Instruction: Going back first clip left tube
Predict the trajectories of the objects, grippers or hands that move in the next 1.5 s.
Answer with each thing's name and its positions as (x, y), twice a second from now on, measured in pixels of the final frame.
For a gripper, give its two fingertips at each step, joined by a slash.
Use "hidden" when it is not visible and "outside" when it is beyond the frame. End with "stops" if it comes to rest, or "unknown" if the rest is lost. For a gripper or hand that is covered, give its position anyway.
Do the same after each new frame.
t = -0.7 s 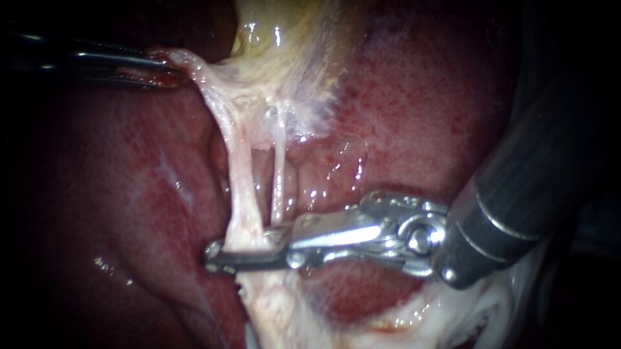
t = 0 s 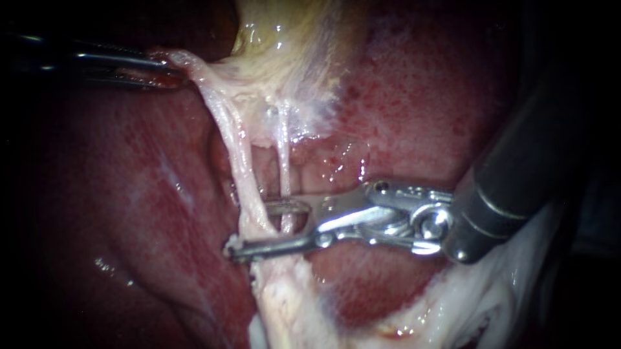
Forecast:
white surgical clip: (253, 244) (255, 244) (263, 251) (277, 257)
thick pale tissue tube: (244, 174) (243, 174) (253, 178) (279, 188)
left gripper: (187, 69)/(182, 82) (184, 68)/(181, 82) (199, 81)/(195, 95) (226, 102)/(224, 117)
right gripper: (240, 207)/(228, 255) (309, 187)/(305, 251) (381, 163)/(383, 230) (386, 167)/(387, 234)

